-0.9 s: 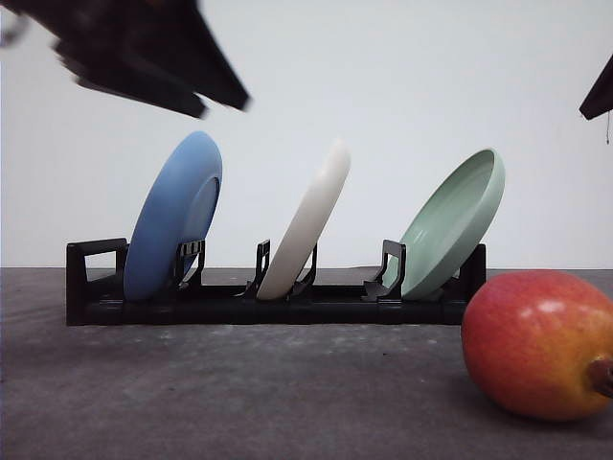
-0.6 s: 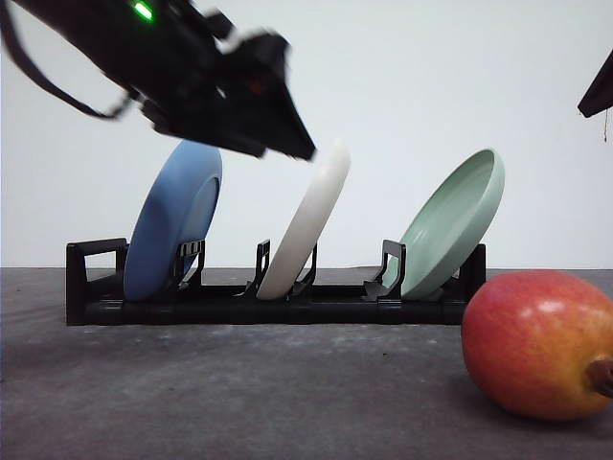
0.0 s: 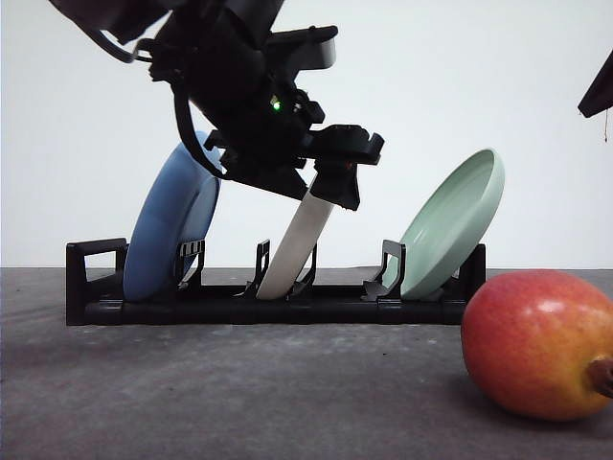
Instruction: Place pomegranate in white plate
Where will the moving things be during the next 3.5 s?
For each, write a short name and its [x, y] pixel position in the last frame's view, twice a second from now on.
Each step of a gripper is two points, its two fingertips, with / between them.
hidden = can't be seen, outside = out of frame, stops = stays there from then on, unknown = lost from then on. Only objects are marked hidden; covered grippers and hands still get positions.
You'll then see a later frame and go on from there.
white plate: [305, 219] [303, 219] [297, 172] [274, 98] [233, 89] [163, 180] [197, 298] [197, 367]
robot's left gripper: [327, 204]/[353, 208] [341, 206]/[342, 206] [333, 142]/[335, 142] [323, 5]/[324, 4] outside [158, 142]/[158, 142] [153, 359]/[149, 366] [167, 348]/[137, 409]

